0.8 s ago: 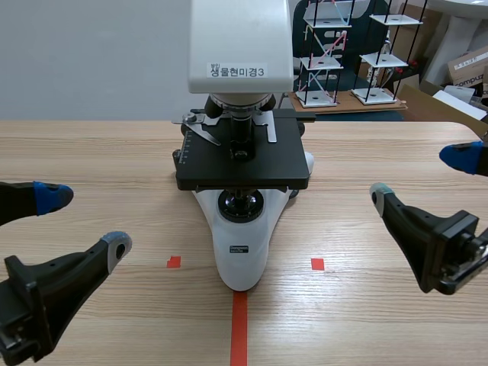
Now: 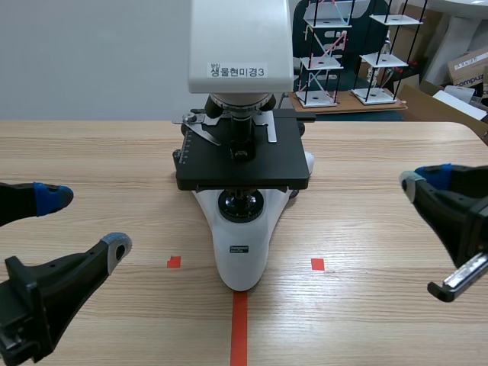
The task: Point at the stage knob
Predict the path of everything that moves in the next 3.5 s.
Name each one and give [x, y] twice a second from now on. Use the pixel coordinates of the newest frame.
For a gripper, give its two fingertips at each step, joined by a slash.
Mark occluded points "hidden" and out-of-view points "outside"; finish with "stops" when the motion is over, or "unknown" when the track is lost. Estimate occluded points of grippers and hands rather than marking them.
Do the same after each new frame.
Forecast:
robot's right gripper: [415, 183]/[426, 176] [387, 215]/[387, 215] [343, 158]/[343, 158] [331, 165]/[332, 165] stops

